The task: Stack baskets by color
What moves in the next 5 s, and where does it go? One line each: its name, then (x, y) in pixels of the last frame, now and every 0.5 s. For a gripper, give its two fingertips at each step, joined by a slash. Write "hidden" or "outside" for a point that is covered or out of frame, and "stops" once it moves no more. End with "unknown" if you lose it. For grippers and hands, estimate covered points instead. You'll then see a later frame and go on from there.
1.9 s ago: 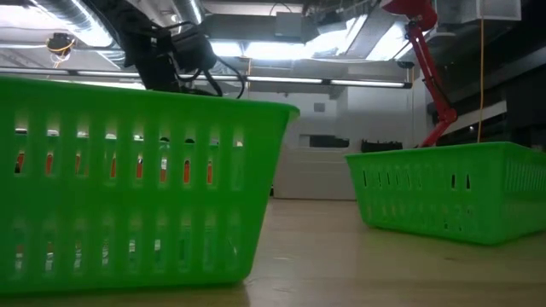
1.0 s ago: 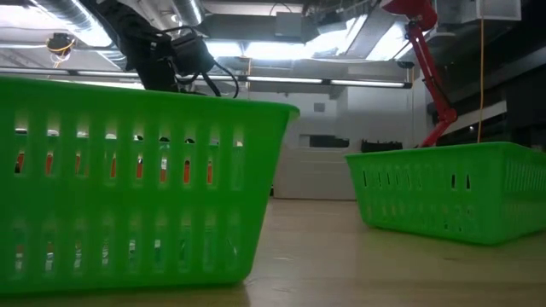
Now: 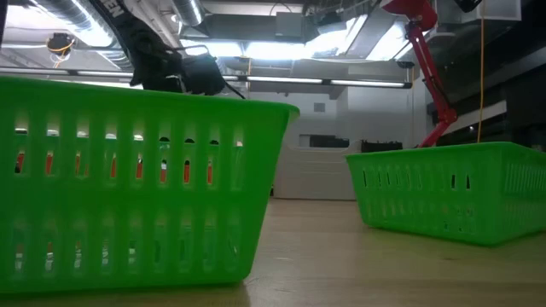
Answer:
red plastic basket: (160, 179) (158, 171) (156, 163) (155, 160) (155, 160) (151, 161) (148, 163) (147, 169) (147, 177) stops
robot's left gripper: (191, 183)/(199, 183) (206, 133)/(207, 133) (167, 107)/(167, 107) (173, 110)/(173, 110) (169, 120)/(169, 120) (153, 137)/(153, 137) (157, 147)/(157, 147) (158, 147)/(158, 147) (158, 147)/(157, 147) (156, 146)/(155, 146) (157, 137)/(156, 138)

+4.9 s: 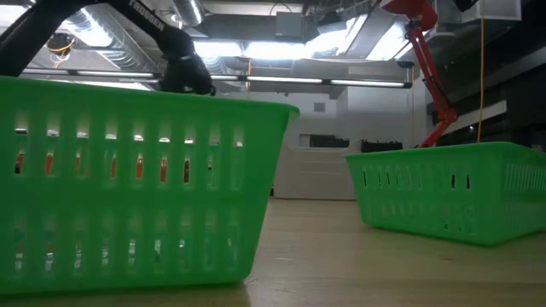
robot's left gripper: (156, 137)/(155, 138) (169, 134)/(169, 135) (145, 118)/(145, 118) (146, 144)/(146, 144) (150, 144)/(150, 144) (152, 142)/(152, 142) (151, 152)/(151, 152) (149, 141)/(149, 141) (145, 155)/(145, 155) (144, 133)/(144, 133) (145, 139)/(146, 142)

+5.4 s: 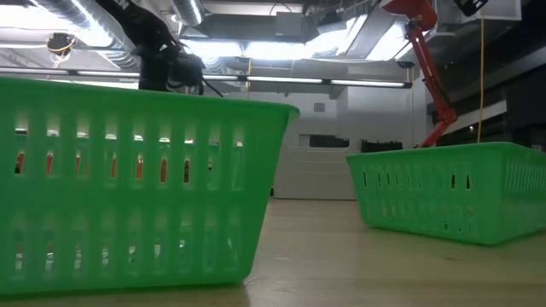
red plastic basket: (147, 177) (147, 177) (143, 159) (143, 161) (143, 163) (144, 169) (145, 177) stops
robot's left gripper: (150, 147)/(150, 150) (151, 147)/(151, 147) (159, 121)/(159, 121) (154, 131)/(154, 131) (159, 137)/(159, 137) (159, 137)/(159, 137) (155, 131)/(155, 130) (153, 136)/(153, 136) (145, 152)/(145, 152) (155, 157)/(155, 157) (130, 171)/(130, 171)

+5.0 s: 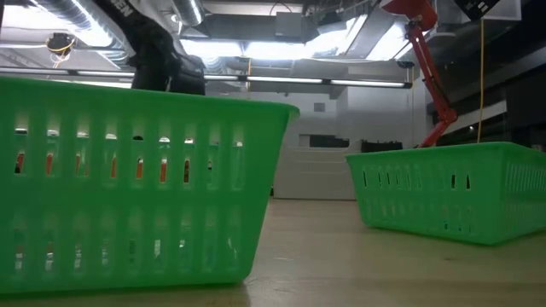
green plastic basket: (461, 192) (461, 192) (461, 192) (461, 192) (461, 192) (461, 192) (461, 192) (300, 178) (246, 185) stops
robot's left gripper: (130, 171)/(130, 171) (122, 170)/(122, 170) (126, 170)/(126, 170) (117, 167)/(117, 167) (178, 123)/(178, 123) (170, 108)/(170, 108) (154, 122)/(154, 122) (157, 123)/(157, 123) (226, 107)/(226, 106) (249, 145)/(250, 145) (262, 158)/(262, 157)
robot's right gripper: outside outside outside outside outside (432, 10)/(418, 26) (452, 119)/(437, 128) (295, 154)/(295, 154) (384, 62)/(384, 62) outside outside

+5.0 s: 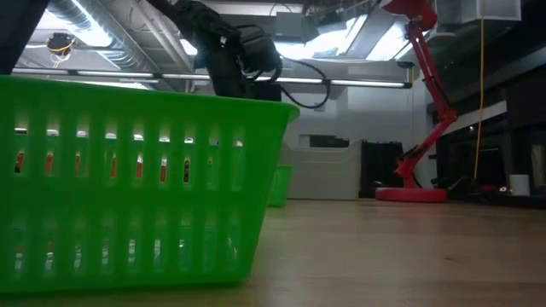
robot's left gripper: (262, 158)/(262, 157) (254, 184)/(253, 184) (232, 131)/(232, 131) (219, 129)/(219, 129) (220, 152)/(220, 152) (227, 153)/(227, 153) (229, 146)/(228, 147) (240, 144)/(239, 146) (241, 155)/(241, 157) (238, 167)/(237, 169) (236, 132)/(236, 132)

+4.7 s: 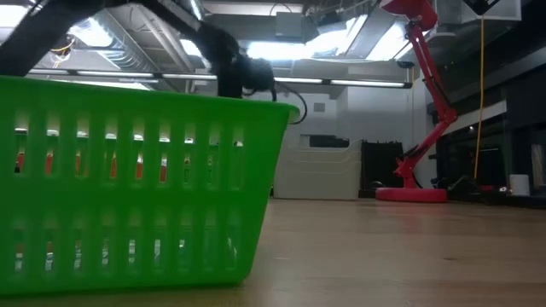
robot's left gripper: (232, 153)/(231, 155) (229, 150)/(229, 150) (222, 171)/(222, 171) (224, 168)/(224, 168) (224, 166)/(224, 166) (285, 117)/(285, 117) (322, 165)/(322, 165) (324, 144)/(324, 144) (326, 145)/(326, 145) (251, 73)/(251, 72) (212, 51)/(210, 37)

